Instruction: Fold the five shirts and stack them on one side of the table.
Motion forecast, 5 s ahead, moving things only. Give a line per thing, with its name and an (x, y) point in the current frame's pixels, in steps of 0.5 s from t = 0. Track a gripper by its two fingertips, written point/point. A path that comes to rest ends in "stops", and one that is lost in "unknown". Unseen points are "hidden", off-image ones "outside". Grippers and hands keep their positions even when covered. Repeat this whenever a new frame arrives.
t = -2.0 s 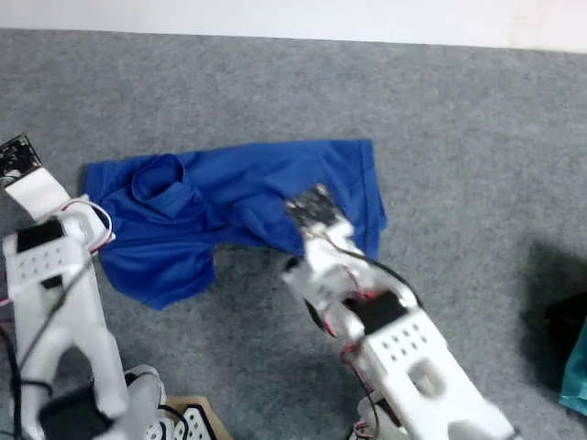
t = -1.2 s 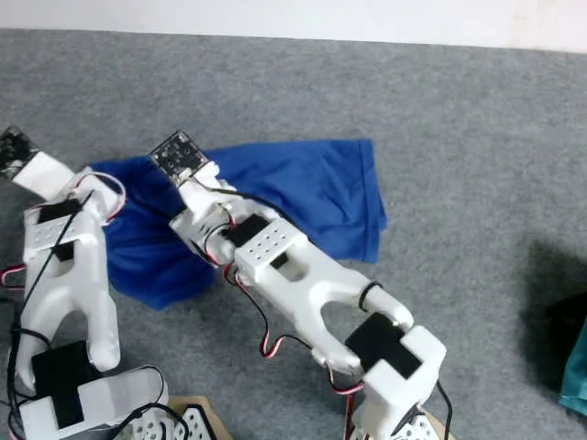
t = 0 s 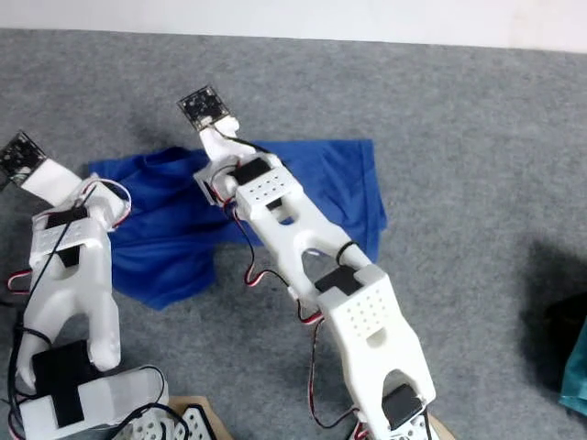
left gripper: (108, 205)/(113, 201) (109, 222)/(114, 217) (110, 238)/(115, 233) (111, 255)/(116, 249) (114, 214)/(119, 209) (118, 202)/(123, 198) (116, 208)/(121, 203) (112, 218)/(117, 214) (110, 234)/(115, 229) (113, 248)/(118, 244) (119, 256)/(124, 252)
right gripper: (212, 182)/(218, 179) (203, 181)/(209, 178) (194, 181)/(200, 177) (184, 180)/(191, 176) (170, 184)/(176, 180) (162, 186)/(168, 181) (162, 177)/(169, 173) (167, 175)/(179, 168) (174, 193)/(193, 183) (186, 212)/(204, 202) (209, 217)/(227, 206)

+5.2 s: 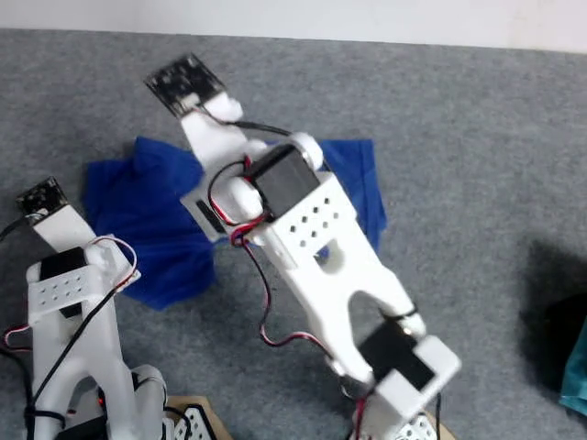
left gripper: (121, 259)/(127, 256) (123, 266)/(130, 262) (125, 273)/(134, 268) (127, 279)/(138, 272) (129, 280)/(147, 273) (131, 281)/(155, 274) (134, 280)/(160, 274) (141, 271)/(152, 267) (137, 254)/(143, 251) (137, 254)/(164, 247) (141, 261)/(169, 256)
right gripper: (218, 218)/(237, 207) (229, 226)/(247, 215) (239, 233)/(258, 224) (248, 239)/(266, 230) (248, 241)/(267, 232) (249, 242)/(267, 233) (249, 243)/(268, 234) (249, 243)/(268, 234) (253, 246)/(271, 236) (272, 272)/(295, 266) (276, 287)/(302, 283)

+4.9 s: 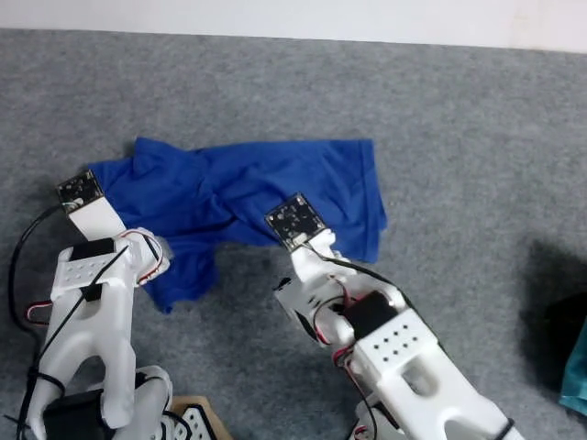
blue shirt: (231, 205) (231, 205) (230, 205) (233, 200) (235, 197) (237, 194) (235, 195) stops
left gripper: (139, 260)/(172, 255) (148, 266)/(154, 263) (145, 261)/(151, 258) (149, 219)/(156, 216) (149, 195)/(164, 189) (147, 175)/(174, 164) (134, 166)/(169, 151) (131, 218)/(170, 209) (145, 268)/(177, 267) (156, 261)/(196, 263) (170, 238)/(186, 239)
right gripper: (276, 287)/(303, 282) (274, 290)/(299, 285) (273, 289)/(297, 285) (272, 296)/(293, 291) (274, 301)/(292, 294) stops

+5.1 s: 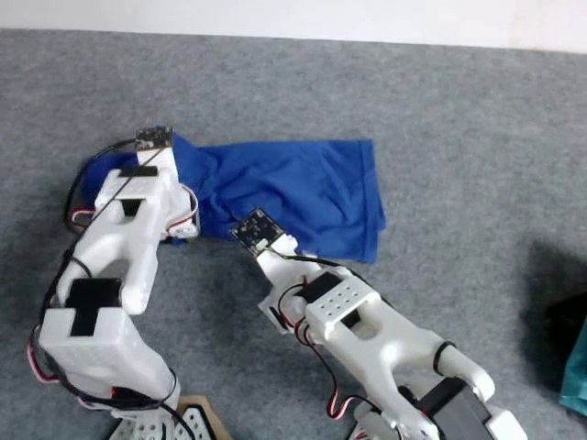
left gripper: (172, 234)/(182, 235) (165, 234)/(172, 233) (158, 221)/(164, 220) (166, 170)/(209, 158) (155, 147)/(212, 132) (143, 167)/(193, 157) (145, 225)/(183, 223) (151, 262)/(187, 258) (154, 255)/(194, 254) (157, 252)/(172, 252) (154, 255)/(169, 255)

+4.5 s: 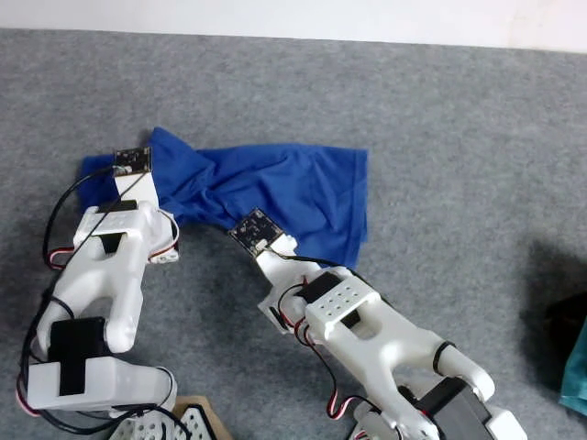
left gripper: (157, 252)/(172, 252) (154, 255)/(169, 255) (151, 257)/(166, 257) (149, 257)/(189, 251) (140, 250)/(175, 249) (136, 241)/(143, 241) (130, 225)/(137, 225) (124, 209)/(131, 209) (124, 175)/(132, 174) (127, 177)/(151, 173) (129, 190)/(175, 181)

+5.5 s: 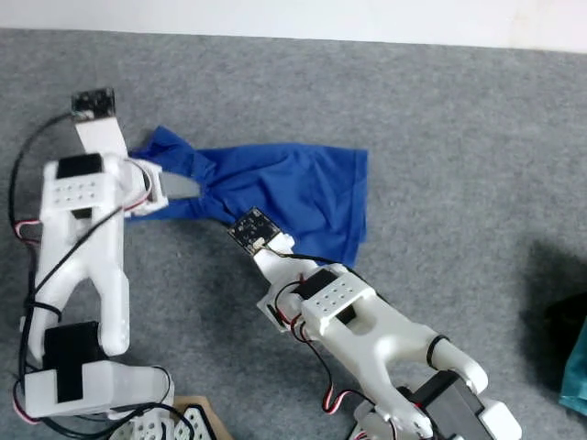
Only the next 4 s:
left gripper: (131, 203)/(199, 190) (134, 196)/(155, 192) (136, 180)/(144, 179) (137, 181)/(144, 180) (140, 196)/(146, 195) (142, 211)/(149, 210) (144, 231)/(150, 230) stops
right gripper: (274, 303)/(287, 295) (274, 303)/(287, 295) (274, 303)/(287, 295) (283, 296)/(298, 289) (298, 284)/(315, 278) (312, 272)/(332, 267) (338, 247)/(356, 244) (340, 233)/(359, 231) (349, 196)/(366, 196)

